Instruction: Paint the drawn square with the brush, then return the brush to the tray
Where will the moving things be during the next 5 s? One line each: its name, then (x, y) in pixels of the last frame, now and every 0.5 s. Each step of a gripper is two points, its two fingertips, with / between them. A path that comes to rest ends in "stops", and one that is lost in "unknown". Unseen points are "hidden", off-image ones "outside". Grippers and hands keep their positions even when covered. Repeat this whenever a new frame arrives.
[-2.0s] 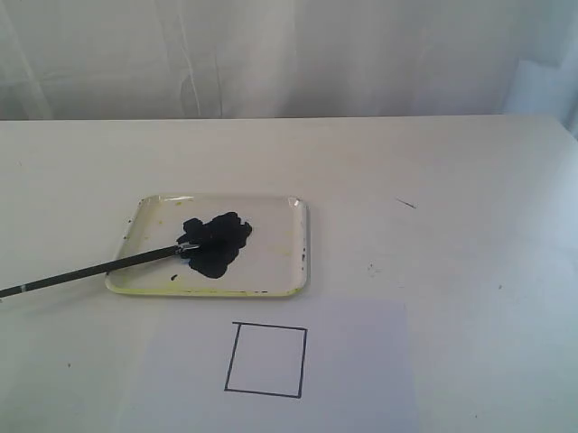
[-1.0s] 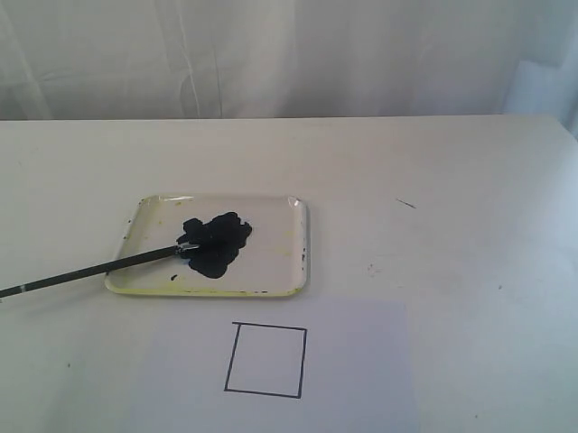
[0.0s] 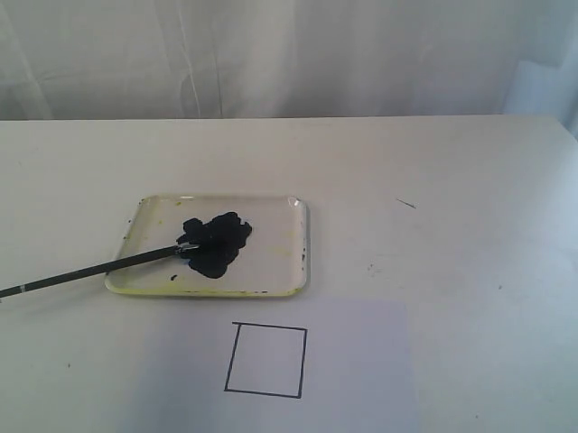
robot's left gripper: outside outside (24, 216)/(49, 221) (38, 228)/(56, 239) (42, 242)/(55, 258) (52, 253)/(73, 276) (54, 227)/(74, 252) (83, 227)/(99, 254) (66, 242)/(85, 267) (68, 243)/(91, 266) (64, 247)/(78, 266)
robot's right gripper: outside outside (450, 157)/(482, 134) (381, 242)/(416, 204) (347, 300)/(366, 248) stops

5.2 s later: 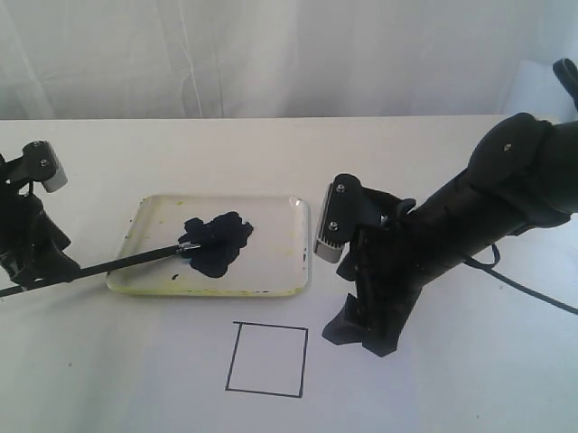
black paintbrush: (112, 266) (112, 266) (112, 267) (112, 268) (111, 253) (110, 234) (125, 224) (135, 231) (141, 257) (145, 274) (148, 276)
robot's left gripper: (66, 248)/(80, 276) (70, 257)/(83, 291) (76, 271)/(83, 291) (85, 279)/(86, 289) (81, 254)/(82, 265) (83, 238)/(84, 250) (88, 230)/(87, 243) (92, 235)/(89, 249) (98, 267)/(92, 283) (98, 267)/(92, 283) (106, 273)/(100, 289)
robot's right gripper: (349, 298)/(369, 247) (353, 290)/(375, 239) (353, 291)/(375, 239) (353, 291)/(375, 239) (364, 292)/(383, 244) (366, 312)/(387, 257) (374, 326)/(390, 269) (378, 325)/(391, 270) (385, 337)/(397, 279) (379, 342)/(392, 286) (379, 353)/(392, 297)

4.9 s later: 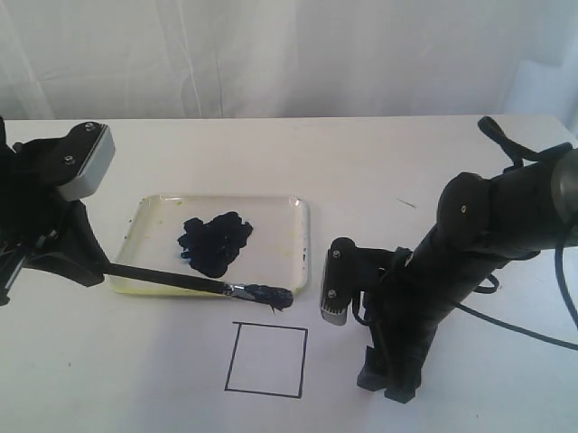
black paintbrush: (147, 274) (153, 282) (156, 289) (158, 297) (163, 306) (163, 309) (158, 310) (156, 310) (158, 309) (160, 307) (143, 307)
robot's left gripper: (100, 269)/(95, 285) (108, 276)/(103, 292) (121, 293)/(117, 309) (132, 289)/(128, 304) (136, 299)/(132, 315) (136, 302)/(132, 317) (134, 301)/(130, 316) (121, 303)/(117, 318) (139, 292)/(135, 307) (138, 295)/(136, 310) (119, 302)/(116, 316)

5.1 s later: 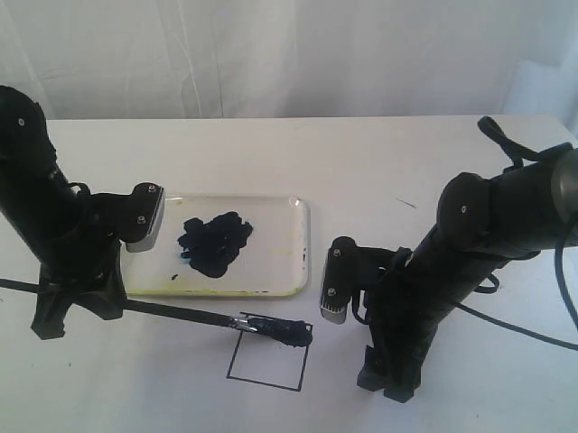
black paintbrush: (139, 307) (126, 308) (126, 300) (126, 293) (128, 291) (127, 295) (124, 300) (121, 303) (117, 317) (111, 331) (111, 324)
robot's left gripper: (117, 302)/(114, 317) (103, 302)/(99, 317) (93, 302)/(89, 317) (91, 286)/(88, 301) (93, 284)/(90, 300) (91, 289)/(88, 304) (84, 298)/(81, 314) (85, 298)/(81, 314) (79, 312)/(73, 328) (74, 311)/(67, 328) (72, 318)/(65, 335)

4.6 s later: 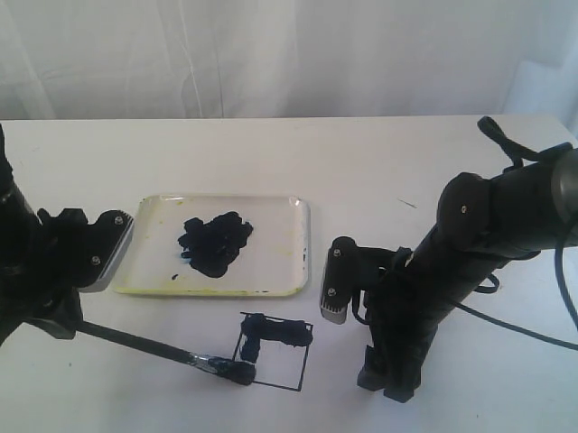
black paintbrush: (109, 334) (111, 322) (113, 310) (118, 301) (137, 309) (152, 311) (161, 311) (162, 317) (162, 328) (157, 335) (141, 334)
robot's left gripper: (72, 319)/(64, 336) (70, 315)/(63, 332) (78, 300)/(72, 317) (85, 290)/(81, 307) (100, 297)/(96, 314) (123, 293)/(119, 310) (130, 294)/(126, 309) (131, 309)/(127, 325) (130, 324)/(123, 340) (127, 318)/(120, 334) (102, 321)/(95, 337)

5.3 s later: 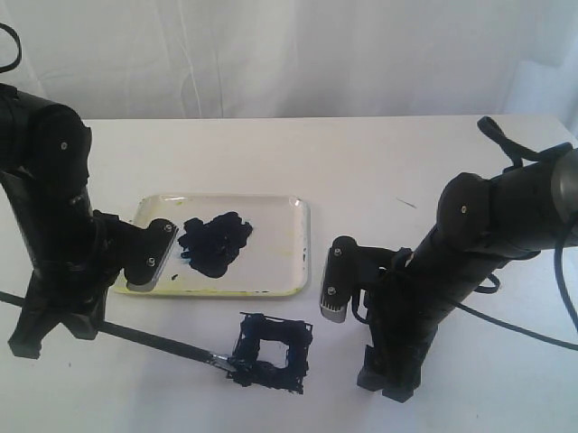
black paintbrush: (130, 335) (135, 321) (126, 316) (132, 319) (137, 322) (142, 326) (141, 330) (141, 333) (148, 326) (151, 331) (151, 330)
robot's left gripper: (91, 320)/(84, 336) (97, 312)/(93, 328) (88, 308)/(83, 324) (91, 310)/(86, 326) (103, 307)/(100, 323) (104, 319)/(100, 335) (108, 320)/(104, 336) (106, 322)/(100, 338) (109, 325)/(103, 341) (114, 310)/(111, 326) (121, 320)/(115, 336)

